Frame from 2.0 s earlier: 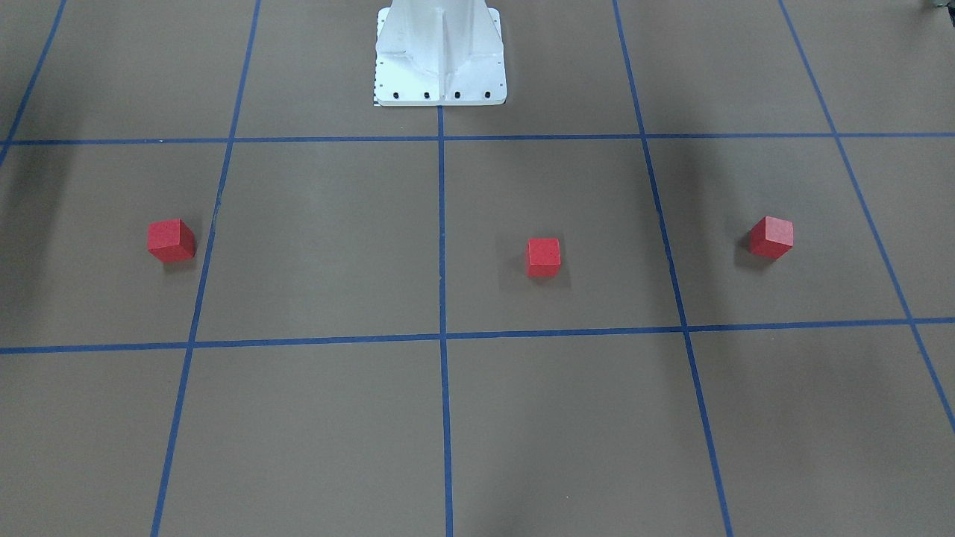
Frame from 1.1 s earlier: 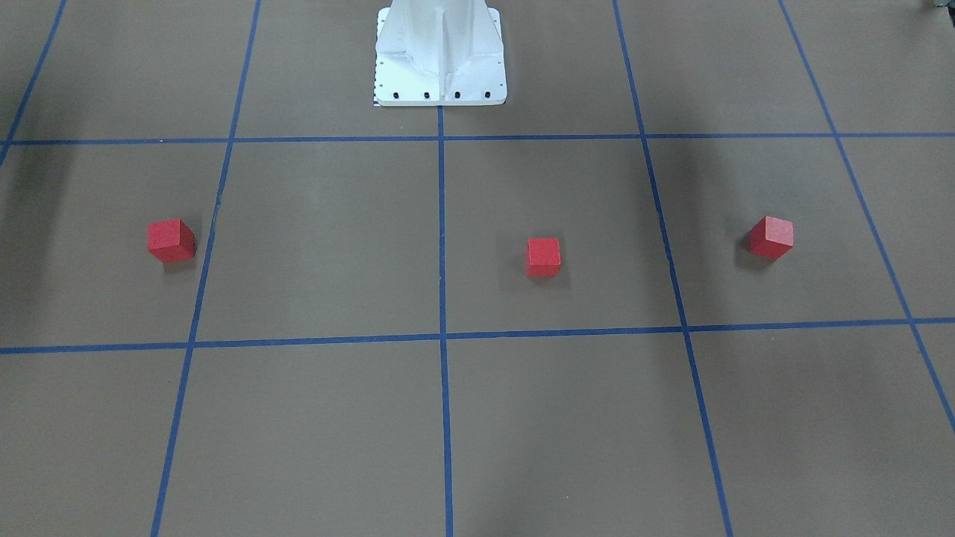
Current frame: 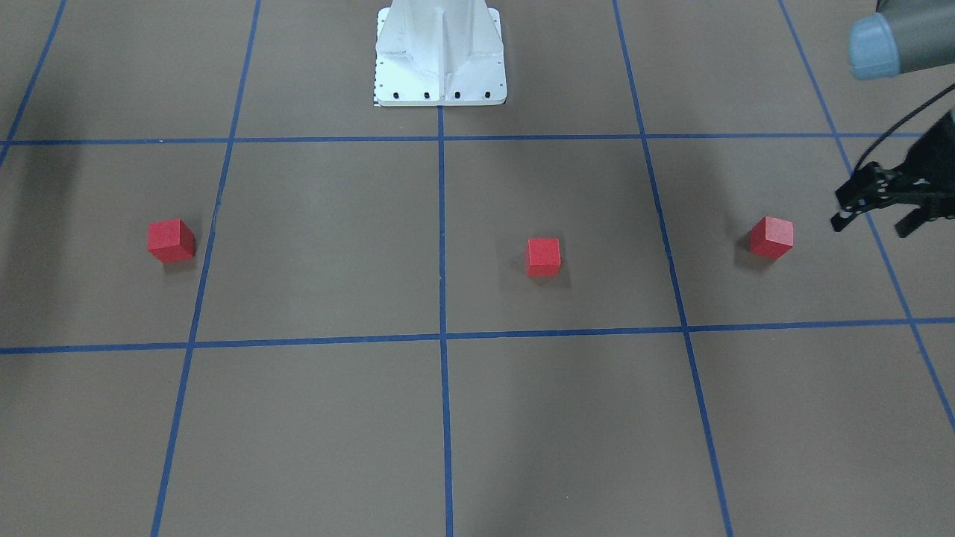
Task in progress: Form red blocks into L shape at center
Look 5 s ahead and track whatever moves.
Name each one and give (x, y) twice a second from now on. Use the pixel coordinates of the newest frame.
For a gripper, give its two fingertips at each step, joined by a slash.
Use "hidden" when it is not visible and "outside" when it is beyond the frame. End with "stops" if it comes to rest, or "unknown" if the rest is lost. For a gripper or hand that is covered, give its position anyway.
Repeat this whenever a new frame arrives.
red block: (543, 257) (543, 257) (543, 257) (543, 257) (543, 257) (543, 257) (541, 257) (535, 259) (506, 273) (451, 302) (452, 312)
robot's left gripper: (896, 234)/(836, 228) (702, 235)/(646, 237) (593, 228)/(539, 232) (569, 237)/(517, 241) (568, 247)/(517, 251) (567, 252)/(516, 256) (560, 257)/(513, 261) (544, 259)/(515, 261) (503, 268)/(470, 271) (466, 300)/(433, 304) (465, 314)/(433, 317)

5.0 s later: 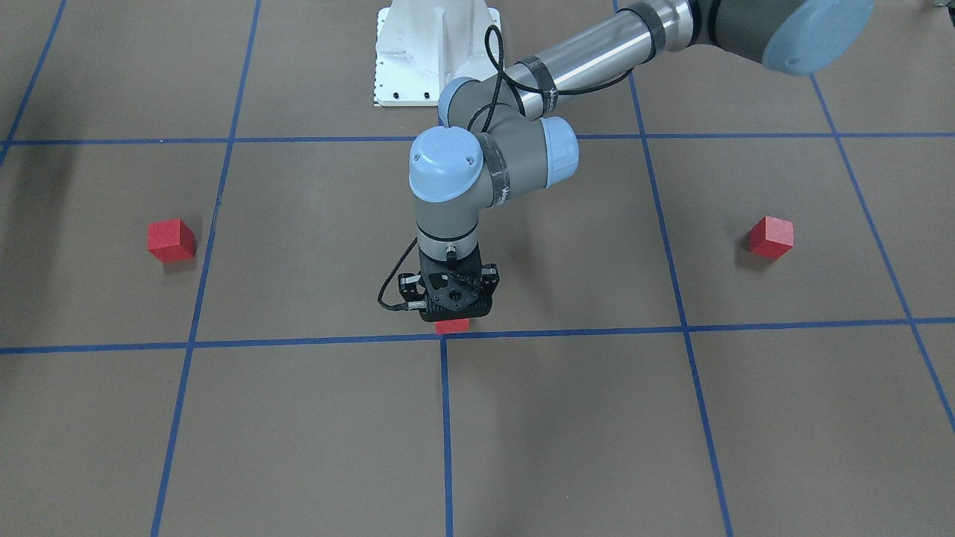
robot's left gripper: (465, 314)/(433, 317) (464, 314)/(432, 317) (463, 312)/(431, 315) (460, 309)/(428, 312) (465, 307)/(412, 310) (482, 318)/(421, 322) (524, 312)/(460, 314) (537, 312)/(474, 315) stops
robot's right gripper: outside outside outside outside outside outside (115, 230)/(53, 238) (189, 238)/(133, 245) (191, 241)/(136, 247) (197, 243)/(145, 248) (193, 242)/(162, 246)

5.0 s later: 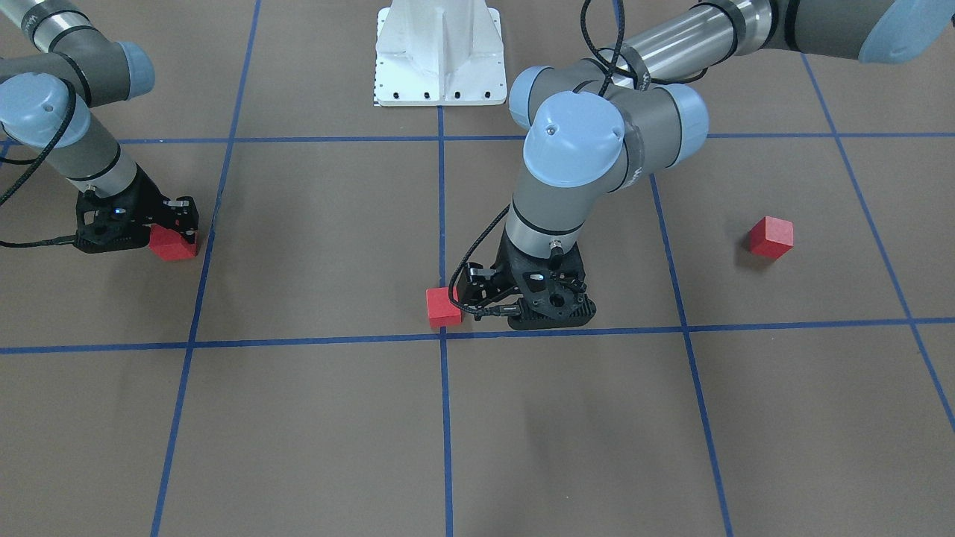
red block: (173, 240) (238, 230) (302, 220) (367, 236) (432, 259) (444, 265) (443, 267) (441, 270) stops
robot's left gripper: (541, 311)/(478, 315) (551, 312)/(489, 314) (647, 324)/(586, 321) (714, 335)/(654, 331) stops
robot's right gripper: (194, 241)/(163, 245) (225, 231)/(194, 238) (339, 215)/(307, 223) (431, 228)/(399, 234) (458, 261)/(428, 266) (459, 266)/(429, 269) (455, 268)/(425, 271) (452, 272)/(422, 275) stops

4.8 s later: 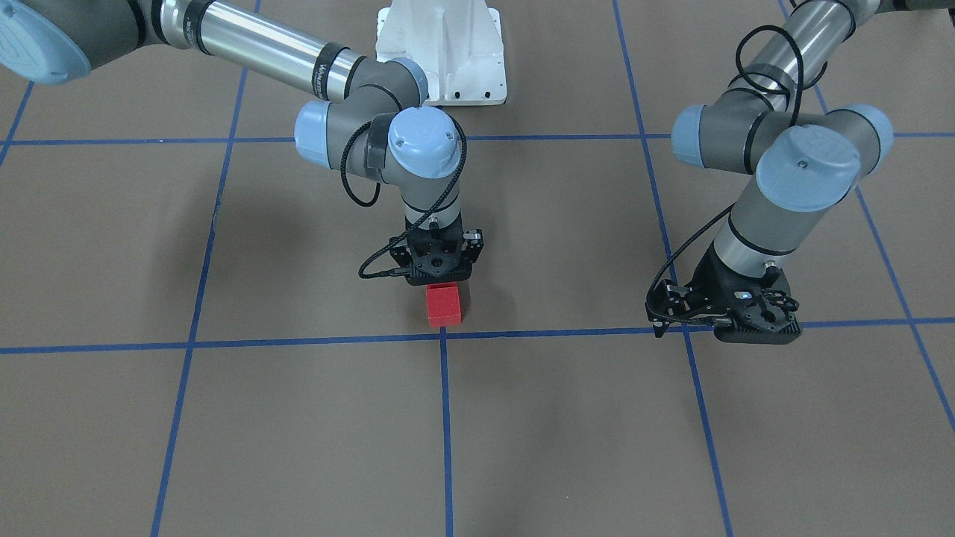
robot's left gripper: (718, 335)/(658, 333) (718, 335)/(658, 332) (718, 335)/(659, 332) (719, 335)/(659, 332) (719, 335)/(660, 332) (723, 322)/(665, 318) (768, 262)/(712, 257) (808, 231)/(757, 223) (815, 231)/(764, 221) (814, 235)/(764, 227) (808, 239)/(759, 231)
robot's right gripper: (456, 276)/(426, 279) (456, 277)/(426, 281) (455, 279)/(425, 283) (454, 282)/(424, 285) (461, 282)/(419, 286) (471, 279)/(413, 285) (379, 281)/(315, 284) (319, 290)/(256, 291) (300, 294)/(238, 295) stops

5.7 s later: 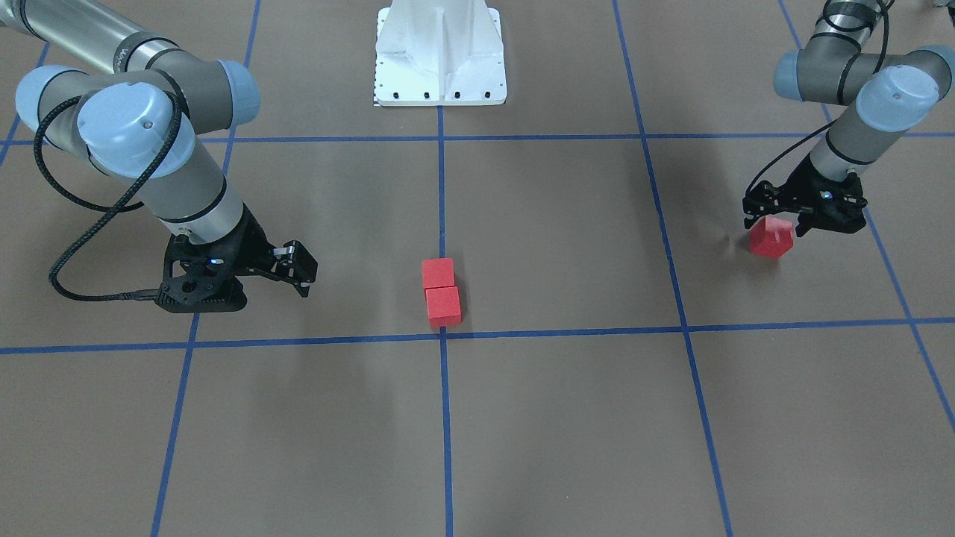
red block: (770, 237) (770, 237) (770, 237) (756, 249) (727, 266) (678, 281) (627, 289) (583, 294) (545, 298) (530, 298) (519, 297)
robot's left gripper: (794, 235)/(747, 227) (794, 236)/(746, 228) (779, 238)/(751, 234) (773, 246)/(743, 243) (740, 263)/(708, 259) (687, 279)/(655, 277) (616, 279)/(593, 295) (572, 286)/(562, 311) (537, 290)/(531, 318) (511, 272)/(507, 301) (506, 277)/(504, 307)

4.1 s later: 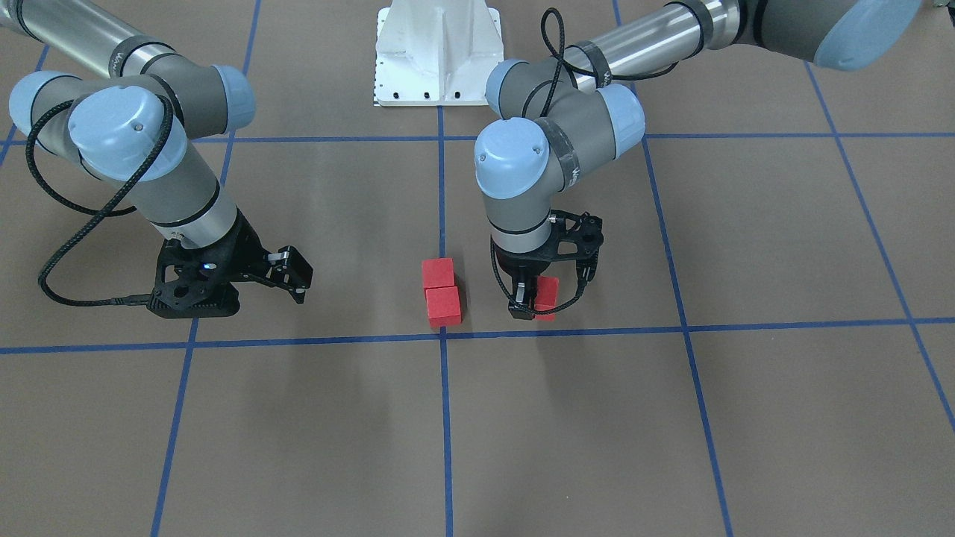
red block: (540, 298) (529, 298) (518, 297) (505, 300) (491, 306) (484, 305) (478, 303) stops
robot's left gripper: (534, 288)/(528, 315) (508, 271)/(504, 300) (506, 279)/(503, 309) (496, 289)/(496, 319) (478, 297)/(479, 327) (468, 291)/(469, 320) stops

